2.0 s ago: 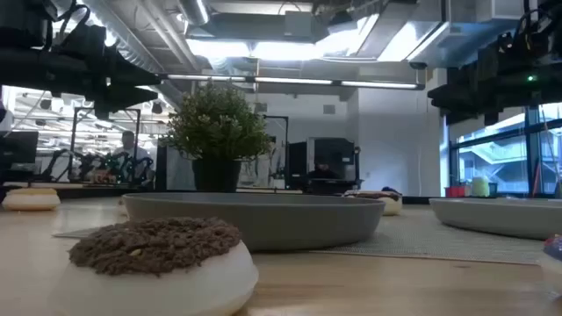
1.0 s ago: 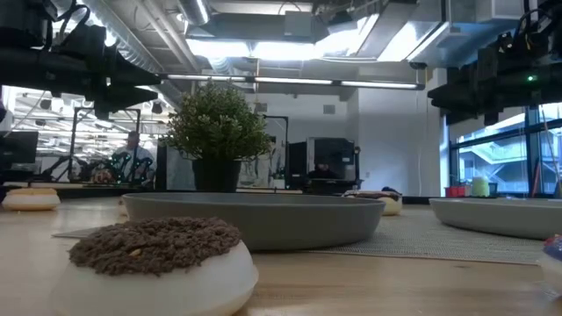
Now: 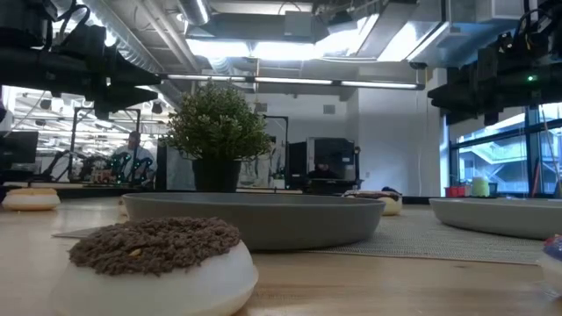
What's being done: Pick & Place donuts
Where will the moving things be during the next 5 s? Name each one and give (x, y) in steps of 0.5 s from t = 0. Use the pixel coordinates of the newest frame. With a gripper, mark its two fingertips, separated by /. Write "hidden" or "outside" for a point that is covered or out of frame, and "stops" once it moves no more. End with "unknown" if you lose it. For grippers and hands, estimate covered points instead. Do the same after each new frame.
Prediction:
light gray plate: (520, 218) (520, 218) (520, 218) (520, 218) (520, 218) (520, 218) (518, 218) (515, 217) (509, 216) (501, 215) (493, 214)
gray woven placemat: (351, 229) (351, 229) (351, 229) (351, 229) (351, 229) (351, 229) (351, 229) (349, 228) (346, 227) (341, 225) (335, 223)
potted plant: (217, 138) (217, 138) (217, 138) (217, 138) (217, 138) (217, 138) (216, 138) (214, 138) (210, 138) (203, 137) (197, 136)
chocolate-glazed donut: (372, 203) (372, 203) (372, 203) (372, 203) (372, 203) (372, 203) (371, 203) (367, 202) (362, 202) (354, 201) (345, 201)
robot's right gripper: (427, 97)/(430, 104) (427, 97)/(430, 104) (426, 91)/(428, 103) (426, 82)/(425, 100) (420, 47)/(420, 73) (403, 123)/(418, 137) (446, 187)/(471, 190) (455, 215)/(480, 214) (423, 212)/(445, 213) (372, 166)/(386, 174) (321, 123)/(325, 139)

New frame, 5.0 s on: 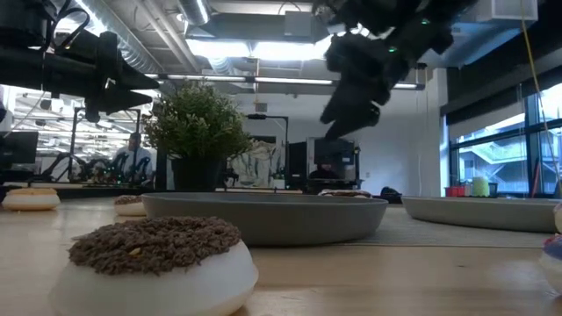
dark gray plate: (264, 219) (264, 219) (264, 219) (290, 221) (262, 195) (254, 197) (255, 209) stops
robot's right gripper: (321, 123)/(325, 139) (292, 188)/(296, 196) (301, 202)/(304, 206) (303, 204)/(303, 204) (275, 173)/(275, 173) (285, 183)/(285, 183) (278, 190)/(278, 191) (283, 164)/(288, 167) (347, 172)/(351, 173) (346, 173)/(350, 174) (338, 185)/(347, 187)

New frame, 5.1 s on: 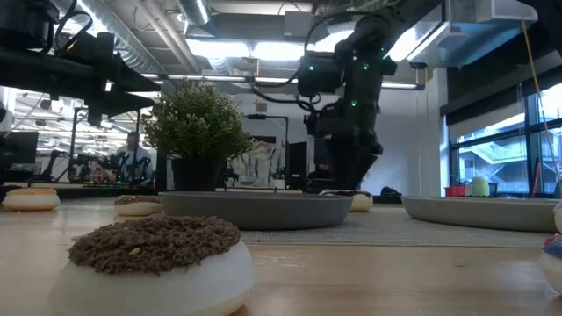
chocolate-glazed donut: (345, 201) (346, 200) (375, 180) (421, 147) (444, 166) (466, 185) (478, 199) stops
robot's left gripper: (154, 103)/(160, 90) (154, 103)/(160, 90) (154, 103)/(160, 90) (154, 102)/(160, 89) (154, 101)/(160, 88) (154, 101)/(160, 88) (155, 93)/(160, 79) (156, 66)/(158, 52) (68, 89)/(79, 82) (41, 152)/(59, 151) (28, 174)/(44, 176)
robot's right gripper: (339, 192)/(349, 193) (348, 200)/(357, 200) (356, 201)/(359, 201) (427, 148)/(428, 150) (479, 184)/(482, 186) (483, 198)/(488, 199) (467, 180)/(478, 183) (458, 173)/(468, 172) (436, 170)/(449, 171) (420, 166)/(432, 169) (420, 166)/(432, 169)

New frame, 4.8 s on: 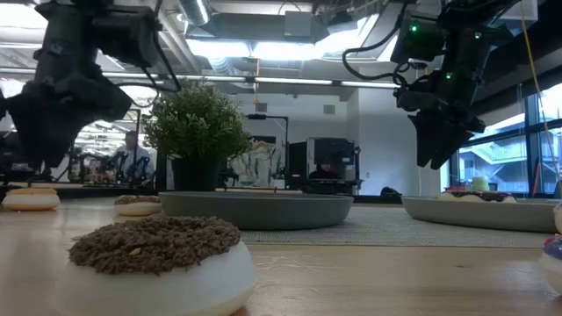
orange-glazed donut: (31, 199) (30, 199) (29, 199) (74, 179) (119, 158) (176, 161) (242, 179) (260, 180) (265, 195) stops
robot's left gripper: (36, 167)/(52, 168) (20, 180)/(34, 186) (13, 192)/(26, 199) (20, 198)/(27, 203) (58, 179)/(63, 180) (204, 151)/(206, 146) (247, 188)/(251, 186) (253, 186)/(258, 183) (247, 188)/(254, 185) (248, 162)/(258, 154) (291, 108)/(300, 97)
robot's right gripper: (420, 166)/(432, 169) (420, 166)/(432, 169) (420, 167)/(432, 169) (420, 167)/(431, 169) (420, 167)/(431, 169) (412, 164)/(423, 167) (413, 164)/(421, 167) (416, 162)/(425, 168) (418, 161)/(426, 167) (424, 133)/(434, 146) (524, 65)/(530, 87)

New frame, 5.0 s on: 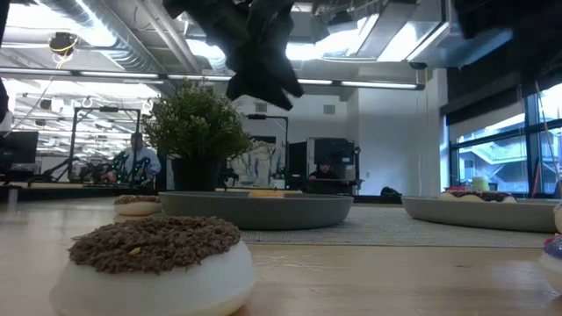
robot's right gripper: (524, 65)/(530, 87) outside outside outside outside outside outside outside outside outside (533, 182)/(534, 182)

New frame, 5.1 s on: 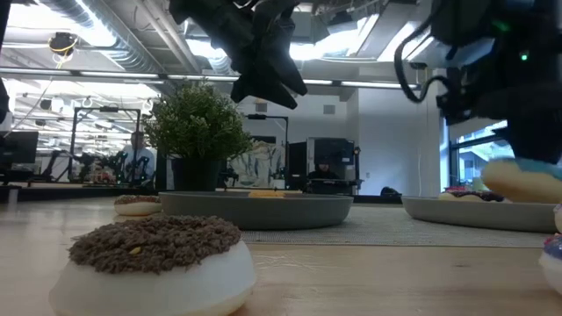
blue-glazed donut: (529, 181) (532, 193) (532, 191) (529, 188) (527, 193) (530, 204) stops
robot's right gripper: (537, 194)/(538, 193) (550, 215)/(551, 214) (550, 209)/(553, 204) (540, 201)/(543, 196) (541, 201)/(547, 195) (530, 184)/(544, 179) (532, 107)/(517, 136) outside outside outside outside

